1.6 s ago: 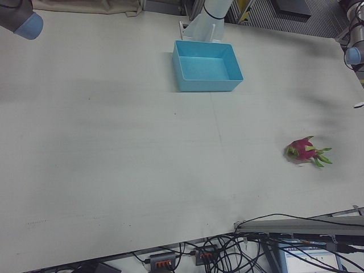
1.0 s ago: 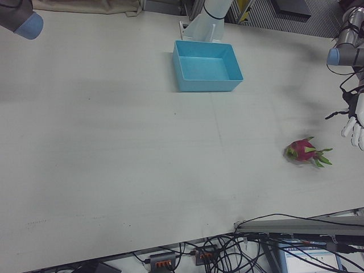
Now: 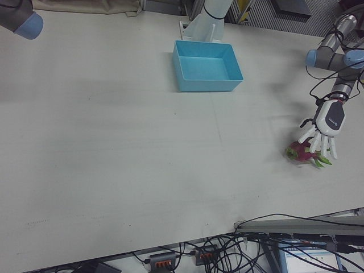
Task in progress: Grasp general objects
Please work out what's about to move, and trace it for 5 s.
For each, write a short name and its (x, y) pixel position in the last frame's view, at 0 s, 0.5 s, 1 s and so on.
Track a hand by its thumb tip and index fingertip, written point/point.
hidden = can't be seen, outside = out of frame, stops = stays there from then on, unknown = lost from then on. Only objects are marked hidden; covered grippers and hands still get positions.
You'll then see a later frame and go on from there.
white five-fingered robot hand: (300, 127)/(300, 142) (294, 128)/(292, 147) (288, 129)/(286, 153) (290, 132)/(292, 159) (295, 136)/(298, 162) (296, 138)/(299, 164) (296, 139)/(301, 166) (296, 140)/(302, 167) (295, 140)/(300, 165) (294, 139)/(299, 163) (293, 136)/(300, 165)

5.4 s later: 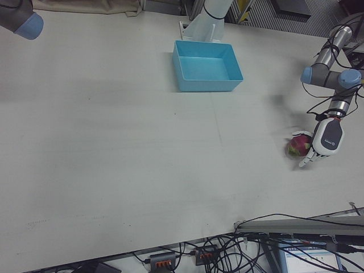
pink dragon fruit: (304, 146) (305, 143) (307, 140) (307, 131) (305, 116) (288, 92) (270, 68) (253, 45) (242, 36) (230, 42) (216, 65)
white five-fingered robot hand: (292, 134)/(300, 165) (294, 131)/(303, 164) (297, 129)/(306, 162) (298, 119)/(307, 153) (298, 104)/(303, 135) (285, 79)/(280, 108) (272, 55)/(258, 80) (259, 32)/(236, 54) (248, 24)/(221, 46) (246, 17)/(214, 40) (254, 13)/(217, 38)

